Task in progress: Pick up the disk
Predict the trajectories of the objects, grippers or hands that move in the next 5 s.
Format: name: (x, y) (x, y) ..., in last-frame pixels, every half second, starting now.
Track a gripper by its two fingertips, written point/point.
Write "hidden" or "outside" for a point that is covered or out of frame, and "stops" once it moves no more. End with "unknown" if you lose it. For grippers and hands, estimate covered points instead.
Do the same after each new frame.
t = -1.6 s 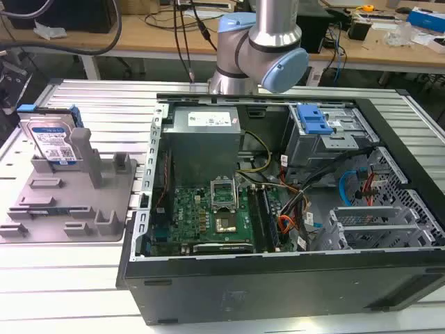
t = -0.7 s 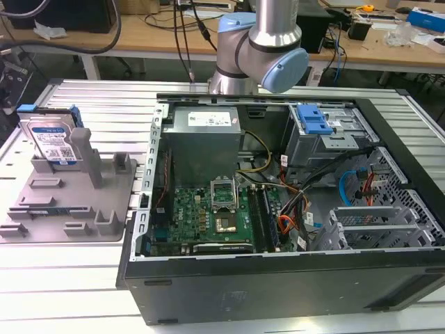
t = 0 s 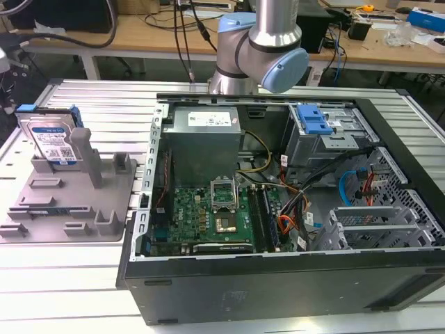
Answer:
gripper: outside outside outside outside outside (0, 118)/outside outside stops

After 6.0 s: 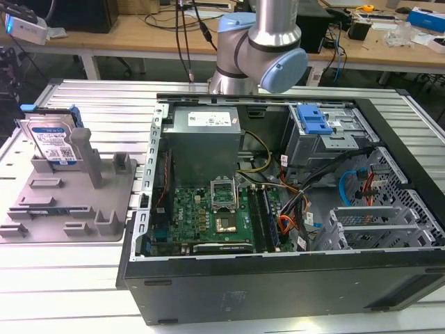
gripper: outside (2, 107)/outside (7, 98)/outside (10, 91)/outside (6, 92)/outside (7, 92)/outside (8, 93)/outside (9, 94)/outside (11, 95)/(0, 108) (14, 97)/(4, 110) (16, 100)/(6, 113)

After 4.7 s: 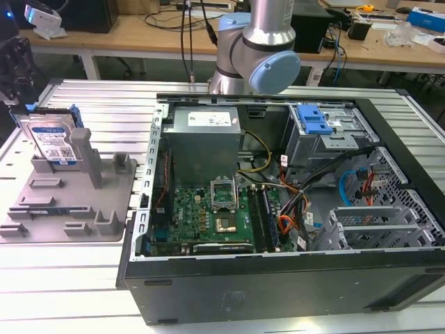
gripper: (15, 98)/(5, 111) (17, 101)/(7, 114) (18, 104)/(8, 116) (19, 106)/(10, 119) (20, 108)/(11, 121) (21, 110)/(12, 123) (22, 112)/(13, 125) (23, 113)/(14, 126) stops

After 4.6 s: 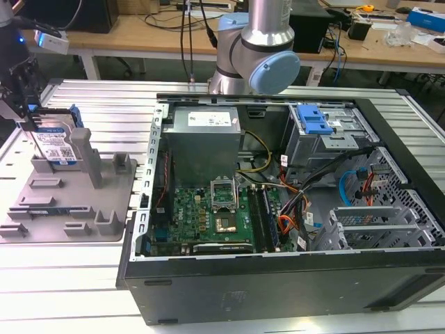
hard disk in blue caddy: (56, 139) (56, 139) (56, 139) (56, 139) (56, 139) (56, 139) (55, 137) (53, 133) (48, 124) (44, 115) (39, 106)
gripper: (24, 115)/(15, 128) (23, 117)/(17, 127) (23, 117)/(17, 126) (23, 117)/(17, 126) (23, 117)/(17, 127) (23, 117)/(17, 127) (23, 117)/(17, 126) (20, 112)/(13, 121) (15, 103)/(7, 112) (6, 89)/outside outside

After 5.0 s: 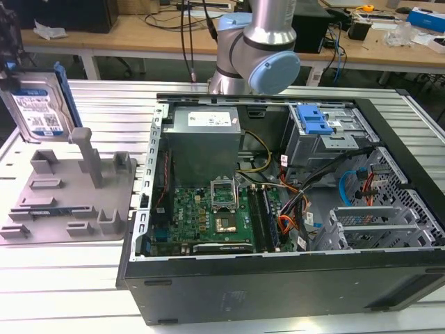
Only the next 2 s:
hard disk in blue caddy: (39, 106) (33, 92) (26, 75) (20, 61) (17, 53)

